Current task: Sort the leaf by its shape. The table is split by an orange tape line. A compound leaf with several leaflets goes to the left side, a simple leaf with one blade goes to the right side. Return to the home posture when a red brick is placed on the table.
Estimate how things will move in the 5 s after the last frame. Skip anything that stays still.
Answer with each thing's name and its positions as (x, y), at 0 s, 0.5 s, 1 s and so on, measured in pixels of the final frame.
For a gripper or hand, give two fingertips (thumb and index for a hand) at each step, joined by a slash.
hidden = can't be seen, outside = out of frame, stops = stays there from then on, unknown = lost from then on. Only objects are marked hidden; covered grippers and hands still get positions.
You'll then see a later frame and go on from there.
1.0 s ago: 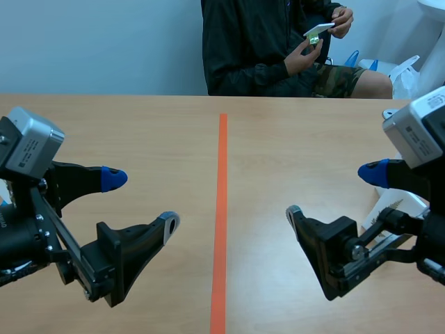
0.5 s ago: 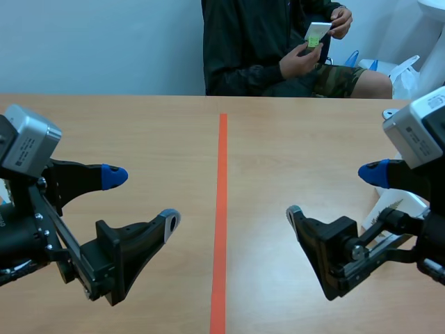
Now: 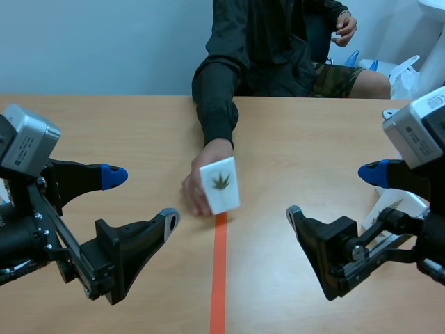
white card with palmate leaf picture: (220, 185) (220, 231) (220, 231) (220, 231) (220, 231) (220, 231) (220, 228) (209, 208) (146, 182) (69, 189) (51, 199)
red and green toy brick stack: hidden hidden hidden hidden hidden (345, 10) (328, 16) (319, 20) (319, 20) (316, 21) (314, 23)
hand on the left: (224, 182)/(207, 212) (238, 218)/(188, 249) (307, 95)/(305, 113) (340, 60)/(347, 71) (349, 58)/(353, 68) (338, 31)/(346, 38) (317, 24)/(332, 31) (305, 19)/(325, 27) (305, 19)/(326, 28) (302, 20)/(323, 30) (299, 23)/(321, 32)
hand on the right: (338, 27)/(337, 33) (349, 38)/(347, 46) (347, 31)/(344, 41) outside outside (343, 6)/(348, 15) (337, 10)/(342, 17) (332, 13)/(338, 19) outside outside outside
robot's left gripper: (125, 178)/(172, 210) (125, 178)/(172, 210) (126, 199)/(170, 233) (158, 213)/(195, 250) (187, 211)/(222, 249) (201, 210)/(239, 244) (214, 222)/(223, 230) (222, 219)/(223, 219) (147, 191)/(147, 191) (39, 188)/(40, 188) (24, 207)/(24, 207)

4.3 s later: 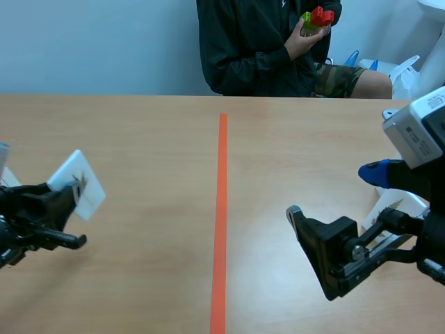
white card with palmate leaf picture: (76, 185) (58, 195) (40, 205) (22, 215) (21, 214) stops
red and green toy brick stack: (317, 20) (315, 23) (313, 25) (311, 27) (311, 28) (312, 28) (296, 54) (256, 117) (227, 182) (220, 223) (220, 223)
hand on the left: (302, 19)/(324, 29) (300, 22)/(322, 31) (298, 24)/(320, 34) (296, 26)/(318, 36) (296, 26)/(321, 36) (297, 26)/(324, 35) (279, 51)/(311, 56) (233, 111)/(275, 109) (199, 173)/(251, 174) (209, 183)/(250, 201) (258, 112)/(252, 144)
robot's left gripper: (75, 187)/(75, 187) (27, 216)/(27, 216) (12, 214)/(12, 214) outside/(27, 209) outside/(56, 172) (73, 160)/(127, 182) (136, 181)/(191, 209) (135, 186)/(190, 214) stops

